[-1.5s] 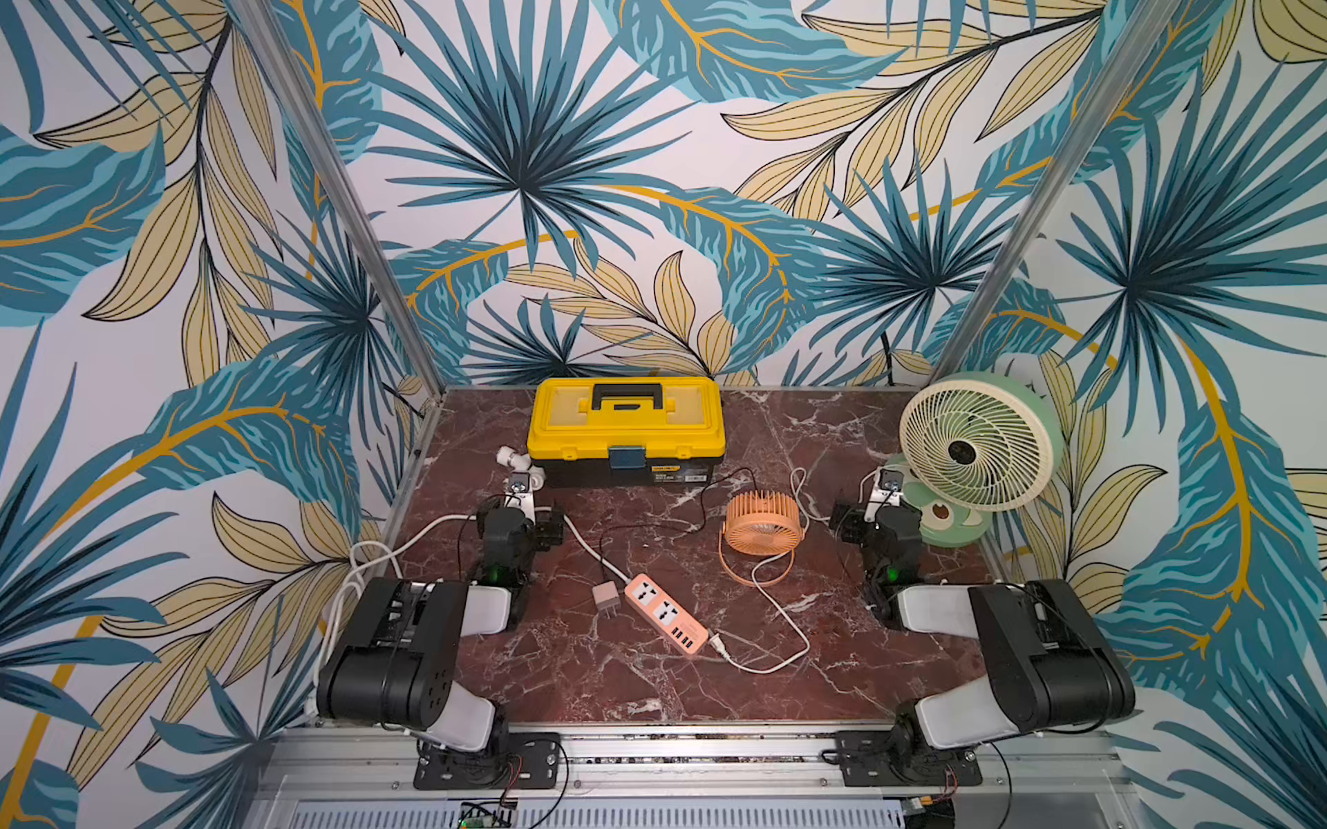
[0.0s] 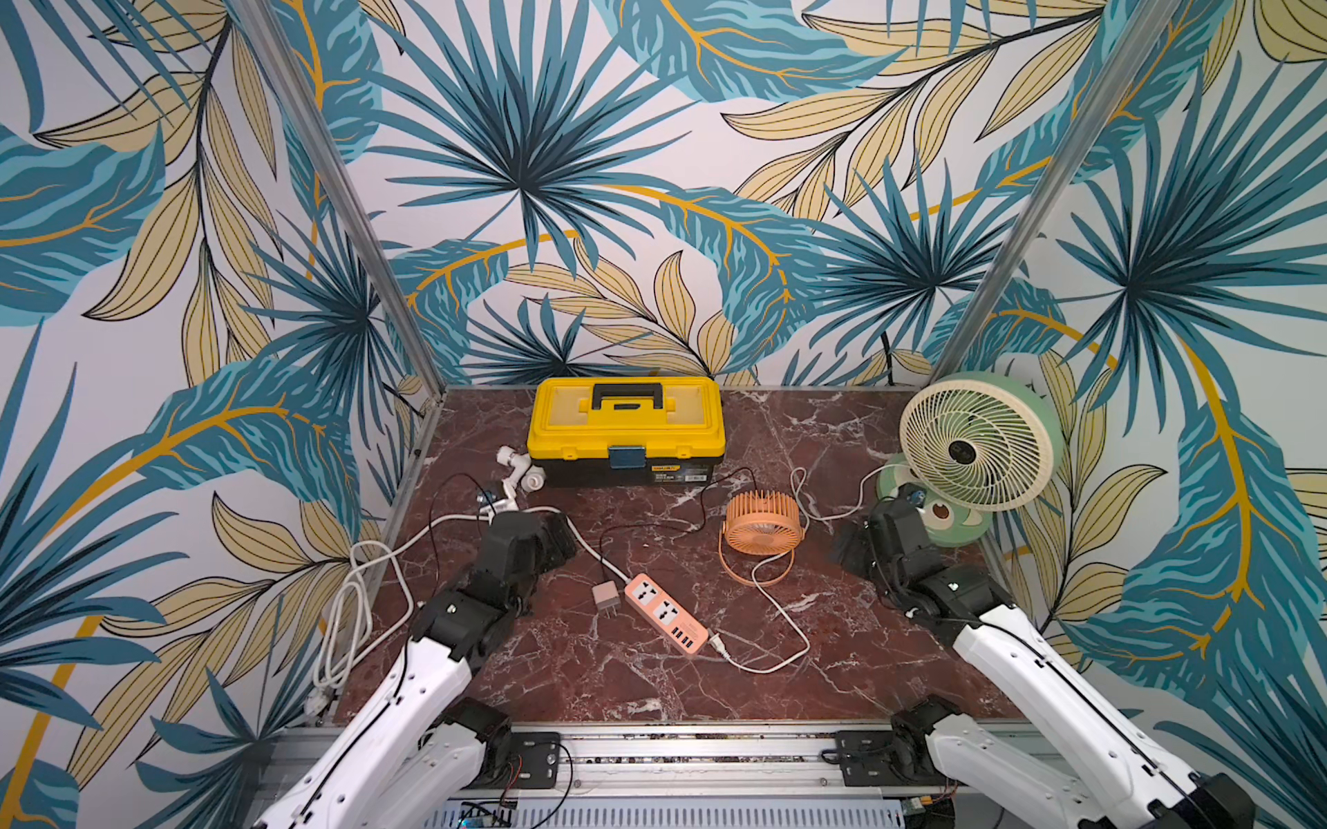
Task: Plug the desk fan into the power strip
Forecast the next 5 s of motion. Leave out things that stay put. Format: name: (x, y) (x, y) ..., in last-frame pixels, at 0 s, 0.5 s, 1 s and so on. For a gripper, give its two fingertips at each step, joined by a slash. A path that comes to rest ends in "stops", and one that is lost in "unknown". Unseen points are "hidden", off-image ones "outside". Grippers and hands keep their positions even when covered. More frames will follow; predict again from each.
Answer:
pink power strip: (666, 613) (666, 613) (666, 613) (659, 620) (651, 629) stops
left gripper: (552, 535)/(576, 543) (578, 559)/(597, 575) (605, 582)/(618, 607) (608, 588)/(621, 614) (610, 591)/(622, 618) (609, 593)/(620, 620) (608, 594)/(619, 619) (610, 595)/(619, 614) (610, 591)/(618, 605) (630, 574)/(639, 589) (630, 574)/(637, 591)
right gripper: (840, 555)/(858, 543) (767, 594)/(775, 576) (695, 632)/(693, 609) (687, 630)/(682, 604) (670, 630)/(668, 603) (655, 630)/(656, 600) (677, 634)/(662, 598) (701, 638)/(675, 602) (701, 626)/(688, 593) (711, 620)/(697, 589) (726, 555)/(715, 528)

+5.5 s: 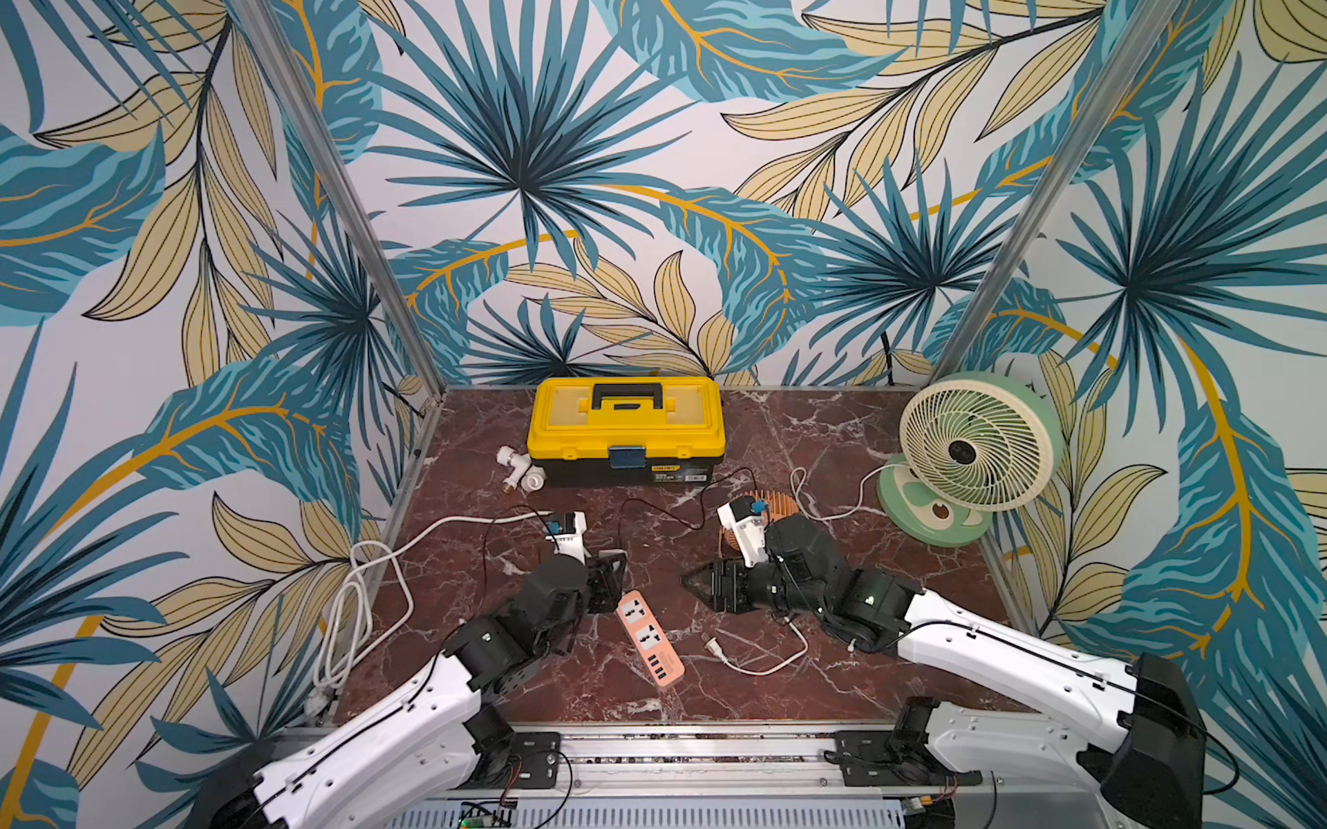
pink adapter with black cord: (612, 564) (637, 572) (649, 583) (662, 594) (672, 603) hidden hidden hidden hidden (715, 582) (694, 582)
left gripper: (622, 555)/(626, 576) (643, 570)/(651, 584) (654, 584)/(662, 597) (665, 598)/(673, 610) (671, 606)/(678, 620) (657, 592)/(654, 623) (628, 597)/(632, 632) (621, 606)/(628, 639) (618, 611)/(626, 644) (620, 611)/(629, 641) (632, 601)/(638, 631)
right gripper: (705, 605)/(682, 578) (680, 589)/(657, 568) (677, 596)/(661, 578) (674, 603)/(665, 589) (676, 600)/(672, 587) (700, 552)/(694, 539) (711, 531)/(705, 518) (736, 597)/(729, 585) (715, 573)/(708, 561) (707, 571)/(700, 557) (696, 591)/(687, 576)

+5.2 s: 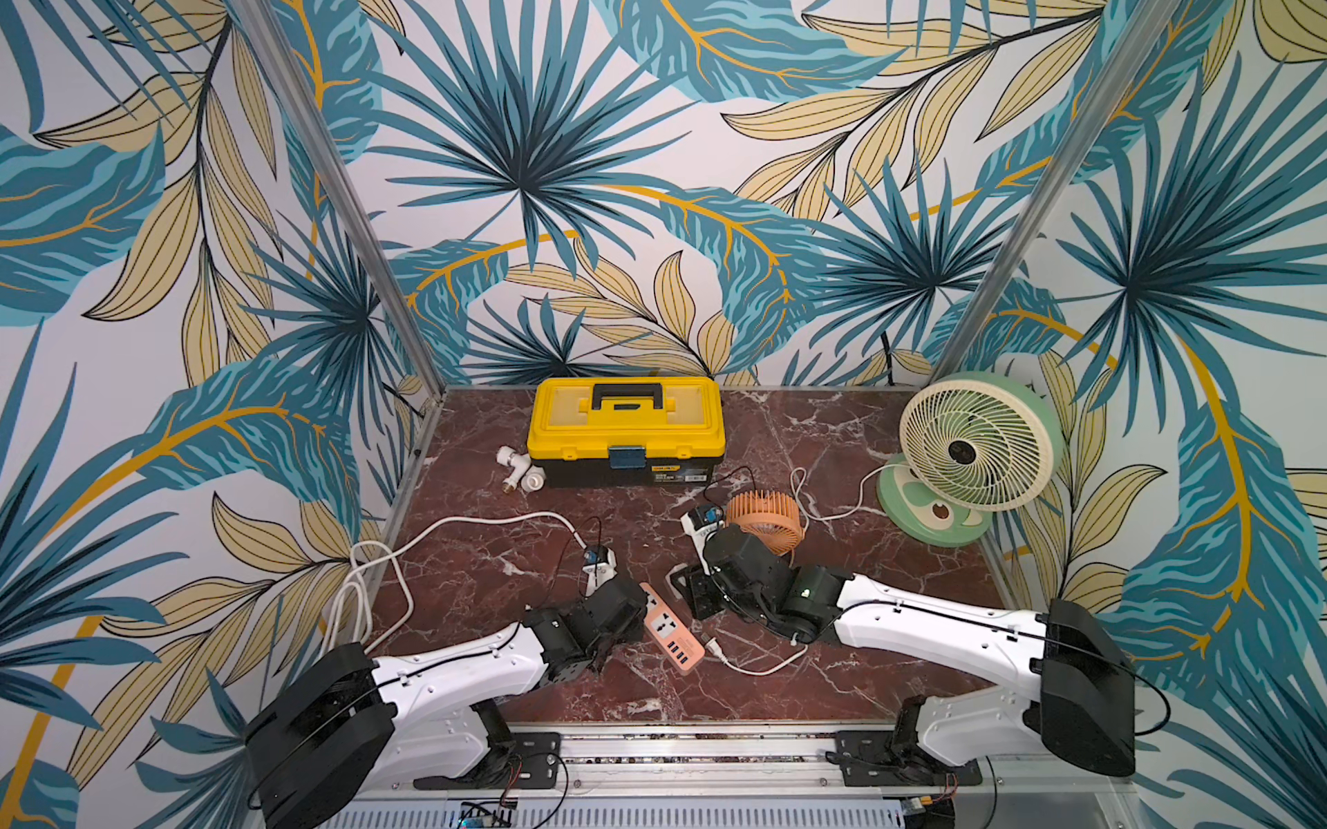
pink adapter with black cord: (680, 582) hidden hidden hidden hidden (668, 582) (657, 579) (650, 577) stops
right gripper: (682, 591)/(674, 574) (696, 604)/(688, 589) (705, 614)/(696, 599) (693, 606)/(685, 591) (681, 597)/(673, 583) (668, 591)/(659, 576) (657, 587)/(650, 573) stops

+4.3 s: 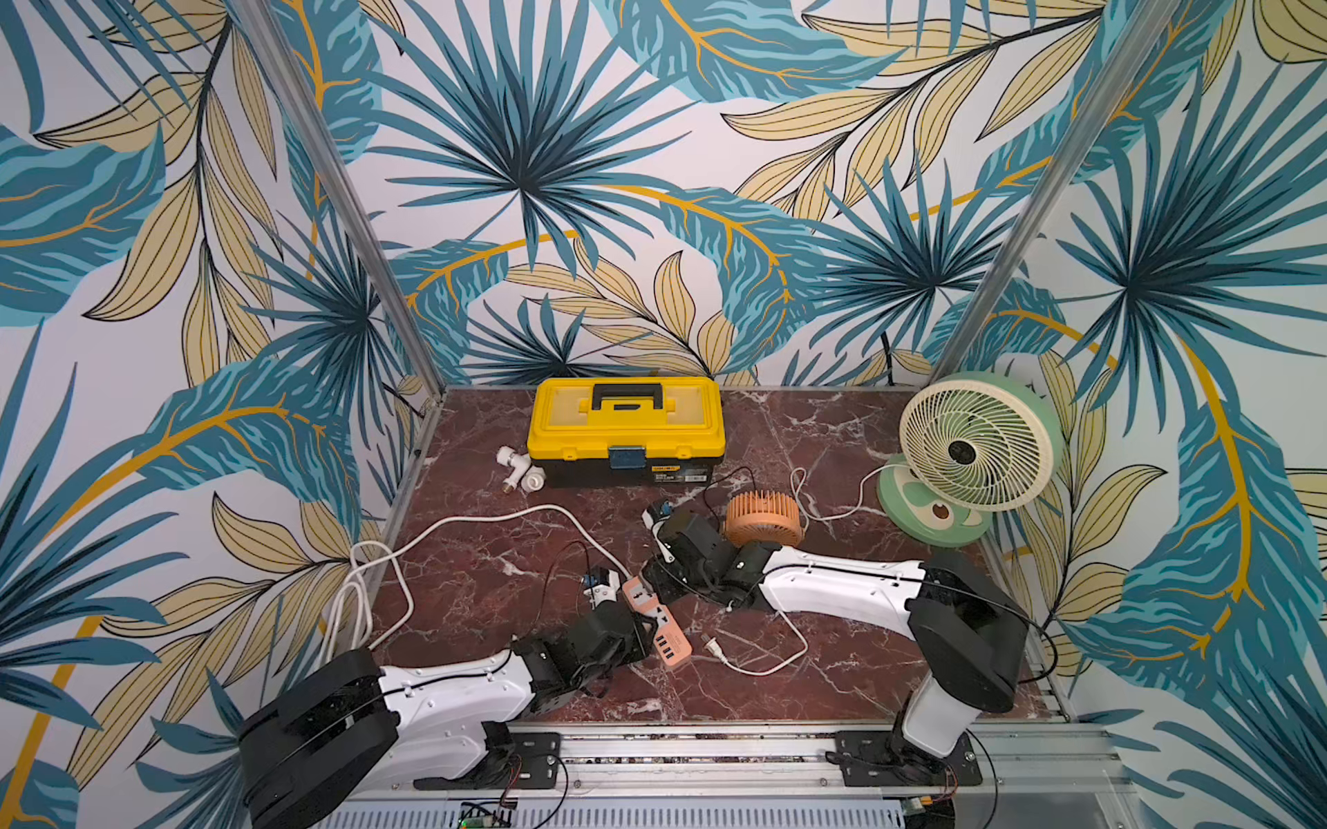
left gripper: (651, 618)/(651, 645) (650, 618)/(650, 645) (649, 618)/(649, 645) (649, 618)/(649, 645) (646, 618)/(646, 645) (641, 619)/(642, 647) (634, 621)/(638, 650) (639, 627)/(642, 654) (647, 620)/(640, 650) (668, 617)/(658, 645) (692, 616)/(682, 640)
right gripper: (649, 582)/(643, 568) (647, 588)/(642, 573) (645, 593)/(641, 578) (641, 599)/(634, 584) (639, 597)/(633, 583) (649, 604)/(639, 580) (654, 614)/(641, 583) (711, 655)/(705, 633) (714, 659)/(712, 641) (709, 654)/(707, 640) (707, 650)/(705, 639)

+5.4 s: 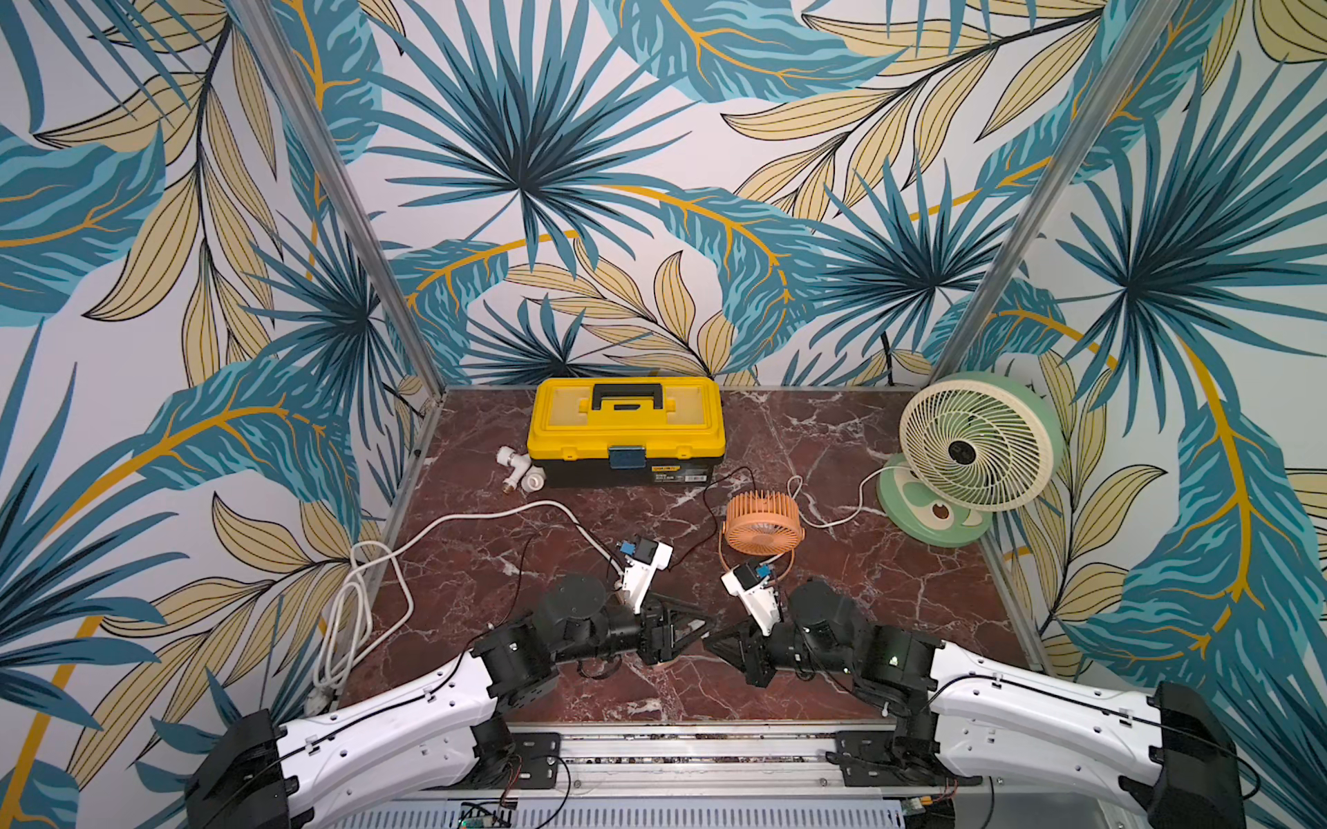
white fan plug: (699, 632) (694, 639) (690, 642) (687, 640) (682, 626) (676, 610) (667, 597) stops
left gripper: (711, 616)/(701, 636) (700, 617)/(690, 638) (696, 624)/(688, 644) (690, 624)/(685, 638) (680, 613)/(676, 626) (671, 598)/(668, 612) (659, 587)/(661, 599) stops
right gripper: (705, 647)/(703, 638) (698, 654)/(696, 646) (695, 659)/(695, 650) (697, 655)/(695, 642) (709, 642)/(697, 620) (698, 651)/(681, 626) (709, 639)/(695, 611) (676, 653)/(671, 633) (688, 625)/(677, 596) (692, 613)/(680, 583) (695, 606)/(683, 578)

